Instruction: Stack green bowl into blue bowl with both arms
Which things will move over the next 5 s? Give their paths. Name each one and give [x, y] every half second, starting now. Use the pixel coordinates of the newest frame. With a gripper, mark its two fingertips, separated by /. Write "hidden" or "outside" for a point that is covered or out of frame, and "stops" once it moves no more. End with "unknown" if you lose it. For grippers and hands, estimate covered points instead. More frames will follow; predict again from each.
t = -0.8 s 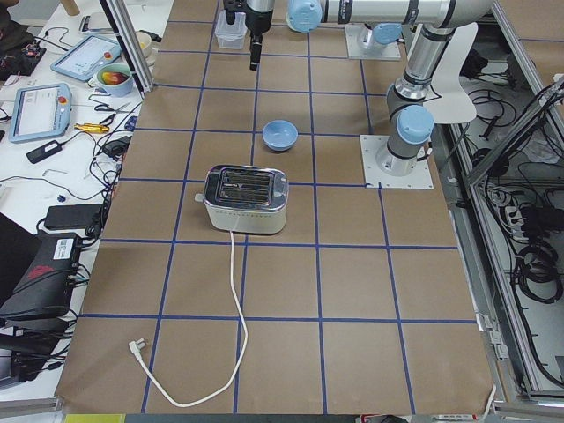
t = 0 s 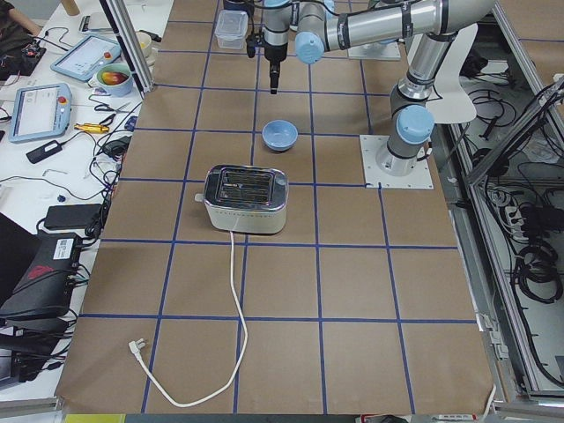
blue bowl: [279, 135] [280, 134] [280, 134] [273, 120] [258, 91] [255, 85] stops
green bowl: hidden hidden hidden [299, 19] hidden hidden hidden [299, 19] [299, 19] [285, 19] [268, 32]
right gripper: [273, 94]/[274, 89] [276, 107]/[277, 102] [279, 119]/[280, 116] [273, 112]/[273, 109] [256, 83]/[256, 80] [249, 73]/[249, 70] [245, 69]/[245, 65] [241, 64]/[242, 60] [245, 68]/[246, 64] [253, 71]/[254, 66] [257, 72]/[258, 68]
left gripper: outside outside outside outside outside outside outside [299, 14]/[299, 9] [299, 13]/[299, 10] [284, 12]/[284, 10] [267, 24]/[267, 21]

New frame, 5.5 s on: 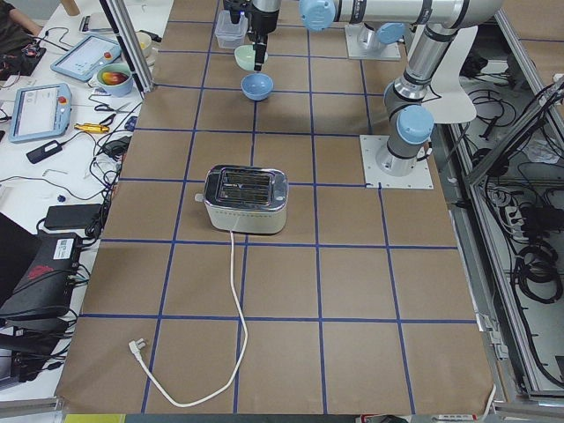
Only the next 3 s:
green bowl: [249, 57] [253, 70] [255, 80] stops
left gripper: [250, 48]/[250, 46] [253, 60]/[253, 57] [253, 64]/[254, 61] [250, 53]/[251, 48] outside outside outside

